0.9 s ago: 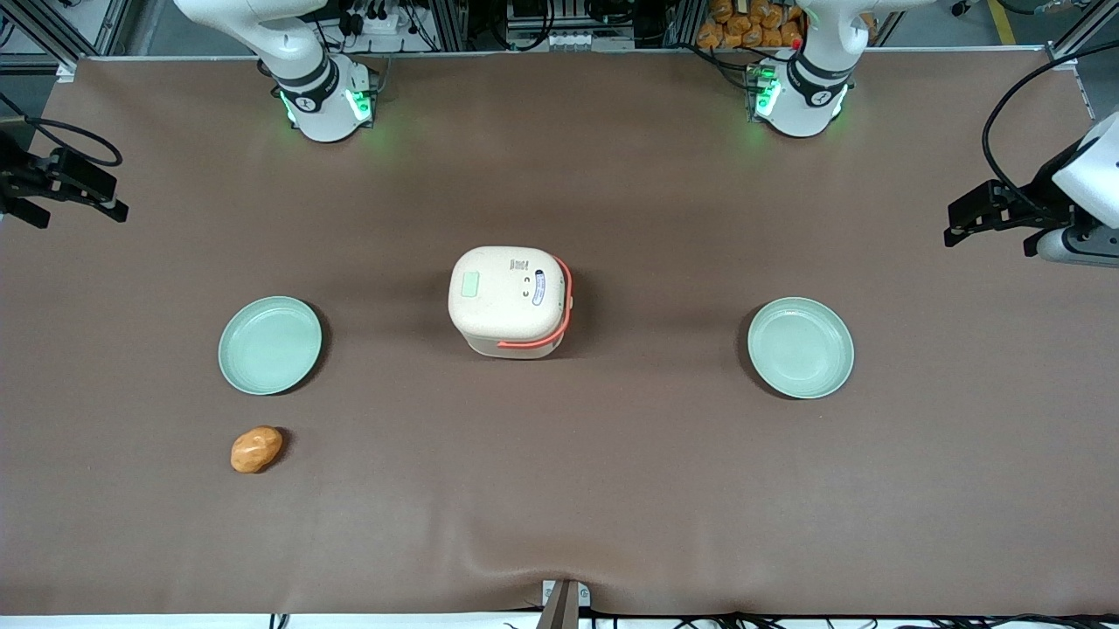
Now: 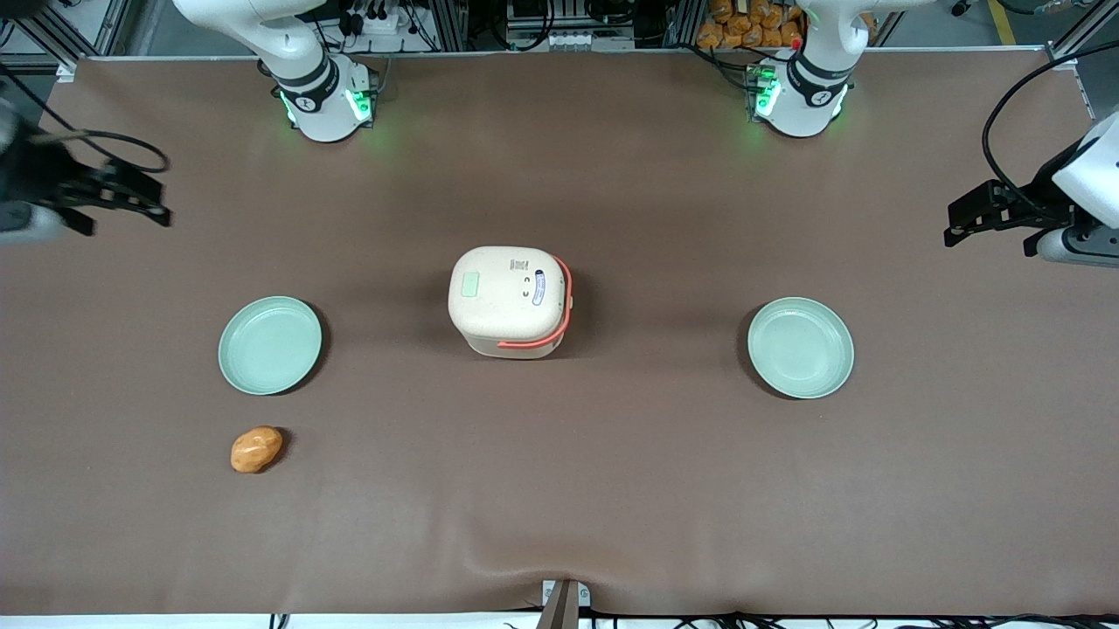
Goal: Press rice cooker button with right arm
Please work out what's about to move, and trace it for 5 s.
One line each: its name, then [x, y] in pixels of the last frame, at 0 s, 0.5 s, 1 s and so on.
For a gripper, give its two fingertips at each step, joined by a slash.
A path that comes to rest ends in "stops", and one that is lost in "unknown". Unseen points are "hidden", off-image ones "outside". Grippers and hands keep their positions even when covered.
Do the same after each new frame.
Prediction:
gripper: [101, 230]/[171, 222] [260, 274]/[307, 271] [344, 297]/[345, 297] [407, 291]/[408, 291] [427, 287]/[428, 287] [448, 290]/[448, 290] [461, 285]/[462, 285] [467, 285]/[468, 285] [470, 286]/[470, 286] [469, 285]/[469, 285] [397, 257]/[409, 257]

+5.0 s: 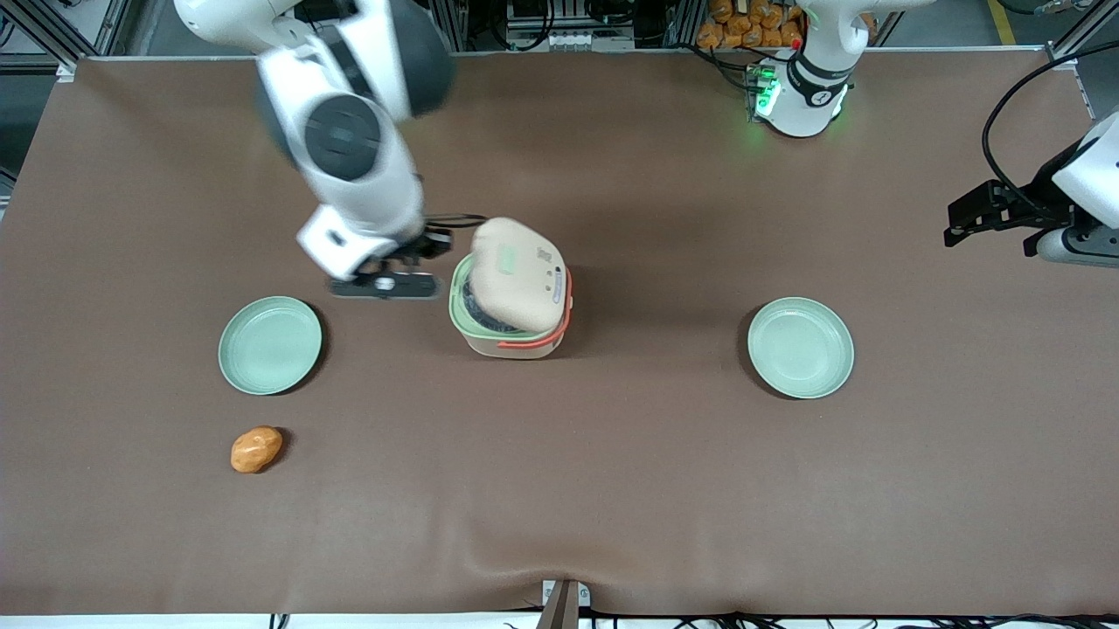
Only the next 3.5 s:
gripper: [405, 258]/[414, 258] [252, 245]/[310, 254] [117, 227]/[189, 232] [77, 243]/[150, 241] [83, 230]/[151, 227] [84, 228]/[153, 225] [76, 229]/[144, 227] [60, 227]/[130, 226]

